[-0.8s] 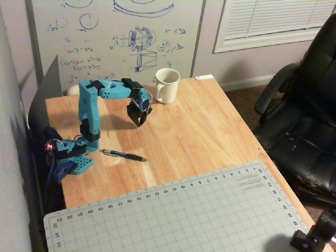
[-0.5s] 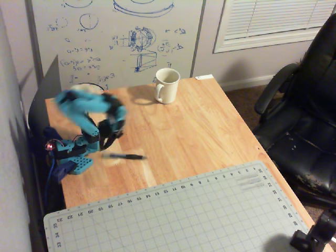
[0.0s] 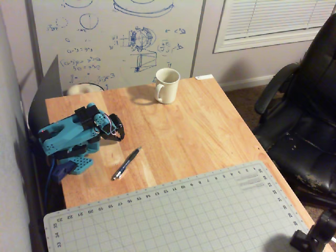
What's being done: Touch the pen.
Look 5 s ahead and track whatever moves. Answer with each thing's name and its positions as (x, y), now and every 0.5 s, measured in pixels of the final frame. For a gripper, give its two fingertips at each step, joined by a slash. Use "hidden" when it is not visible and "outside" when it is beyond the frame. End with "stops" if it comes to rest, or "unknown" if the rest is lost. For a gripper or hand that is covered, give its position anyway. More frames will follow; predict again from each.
robot gripper: (120, 141)/(122, 139) (120, 141)/(122, 139) (120, 141)/(122, 139) (120, 141)/(122, 139) (124, 135)/(126, 133) (129, 128)/(131, 126) (138, 130)/(141, 128) (150, 145)/(152, 144) (144, 153)/(147, 152) (140, 154)/(143, 154) (135, 156)/(138, 155)

